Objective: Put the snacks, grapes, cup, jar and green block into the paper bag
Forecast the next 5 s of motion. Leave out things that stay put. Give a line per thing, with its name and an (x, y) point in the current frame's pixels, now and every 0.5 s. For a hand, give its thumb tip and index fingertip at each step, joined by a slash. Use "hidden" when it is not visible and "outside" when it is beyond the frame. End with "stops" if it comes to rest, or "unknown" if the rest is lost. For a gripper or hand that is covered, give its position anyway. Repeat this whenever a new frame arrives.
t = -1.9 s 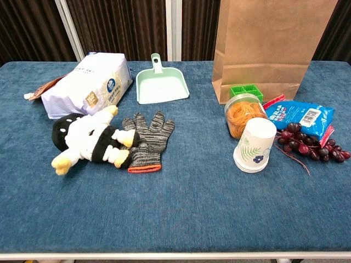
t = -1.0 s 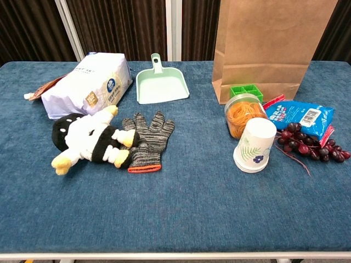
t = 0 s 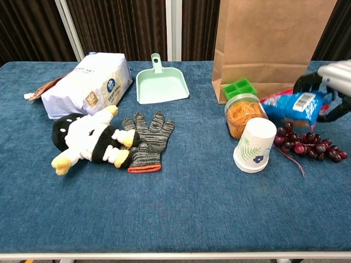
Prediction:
green block: (240, 92) (228, 99) (223, 102) stops
right robot hand: (317, 118)/(294, 93) outside outside outside outside outside outside outside (350, 88)/(315, 38) (322, 130)/(291, 86) (301, 153)/(282, 123)

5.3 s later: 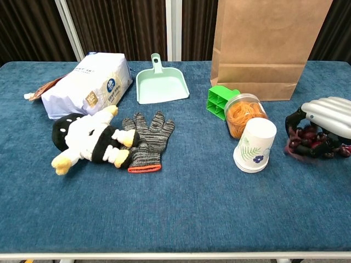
bunch of purple grapes: (315, 143) (328, 85) (344, 25) hidden hidden hidden hidden hidden hidden hidden hidden
white paper cup: (255, 146) (255, 146) (255, 146) (255, 146) (255, 146) (255, 146) (255, 146) (255, 146) (254, 145) (249, 89) hidden
right robot hand: (295, 149)/(290, 137) (307, 118)/(303, 103) outside outside outside outside outside (312, 111)/(251, 50) (274, 149)/(228, 114) (264, 93)/(241, 61) outside

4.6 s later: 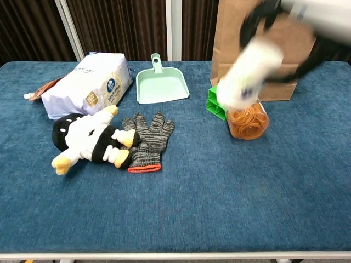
clear jar of rubber bands: (247, 117) (247, 117) (247, 117) (247, 117) (247, 117) (247, 117) (247, 117) (247, 117) (244, 86) hidden hidden
right robot hand: (263, 80)/(243, 47) outside outside outside outside (309, 72)/(267, 17) (275, 127)/(243, 72) (261, 131)/(234, 85) (254, 101)/(231, 59) outside outside

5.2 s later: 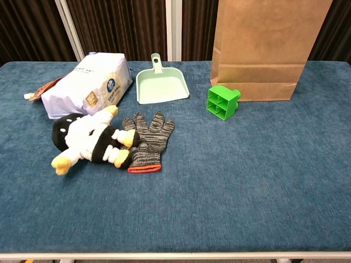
green block: (223, 102) (223, 102) (223, 102) (223, 102) (223, 102) (223, 102) (224, 104) (218, 86) (209, 24) hidden hidden
right robot hand: outside outside outside outside (263, 100)/(215, 53) (244, 109)/(203, 76) (235, 114)/(208, 94) (225, 100)/(203, 79) (220, 42)/(201, 8) outside outside

